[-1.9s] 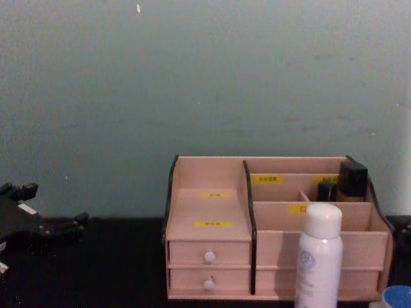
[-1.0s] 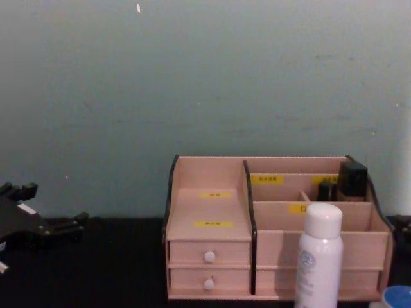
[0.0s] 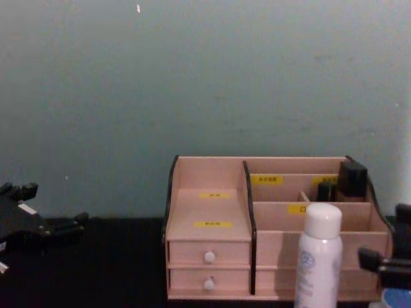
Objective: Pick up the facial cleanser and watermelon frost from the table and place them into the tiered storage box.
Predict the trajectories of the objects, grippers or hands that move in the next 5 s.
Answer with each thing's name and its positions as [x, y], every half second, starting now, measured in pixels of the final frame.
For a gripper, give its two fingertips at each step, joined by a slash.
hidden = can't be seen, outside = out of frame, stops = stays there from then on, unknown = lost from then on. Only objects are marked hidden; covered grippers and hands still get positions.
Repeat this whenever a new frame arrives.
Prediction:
white spray bottle: [319, 265] [319, 265] [319, 265] [319, 265] [319, 265] [318, 256] [315, 232] [311, 209] [311, 153] [306, 133] [297, 141]
robot's right gripper: [364, 255]/[401, 211] [330, 278]/[362, 240] [314, 279]/[346, 246] [304, 276]/[336, 247] [305, 275]/[335, 248] [310, 269]/[329, 252] [309, 269]/[328, 251] [306, 217]/[323, 205] [306, 140]/[325, 135] [301, 126]/[321, 120] [291, 135]/[311, 130]

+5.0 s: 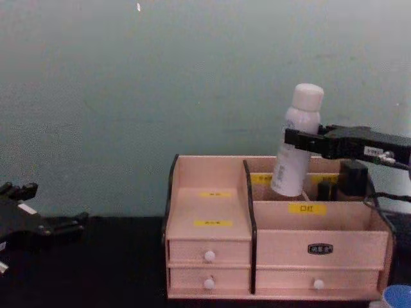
white spray bottle: [297, 141] [290, 152] [287, 173] [287, 179] [285, 183] stops
robot's right gripper: [291, 135]/[311, 130] [283, 146]/[303, 140] [279, 168]/[299, 162] [280, 171]/[299, 165] [275, 172]/[304, 163] [273, 166]/[307, 154] [297, 142]/[331, 127] [355, 165]/[389, 148] [409, 241]/outside outside outside

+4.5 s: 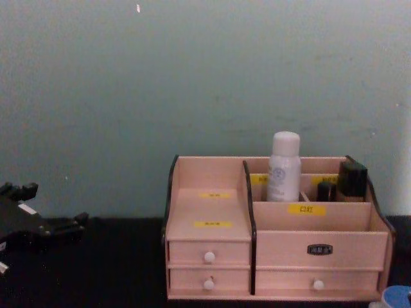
clear jar with blue lid: [395, 307] [395, 307] [395, 307] [395, 307] [395, 307] [394, 307] [392, 306] [389, 302] [367, 285] [316, 249] [265, 213]
robot's right gripper: outside outside outside outside outside outside outside outside [378, 279]/[396, 257] [310, 230]/[326, 210] [261, 205]/[278, 186]

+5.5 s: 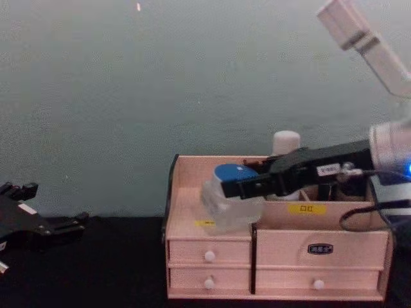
clear jar with blue lid: [232, 198] [218, 194] [215, 195] [212, 197] stops
robot's right gripper: [227, 189]/[247, 172] [211, 186]/[231, 171] [203, 186]/[224, 173] [202, 187]/[223, 175] [199, 189]/[225, 173] [197, 187]/[227, 169] [211, 156]/[242, 137] [288, 177]/[316, 155] [390, 161]/outside outside outside

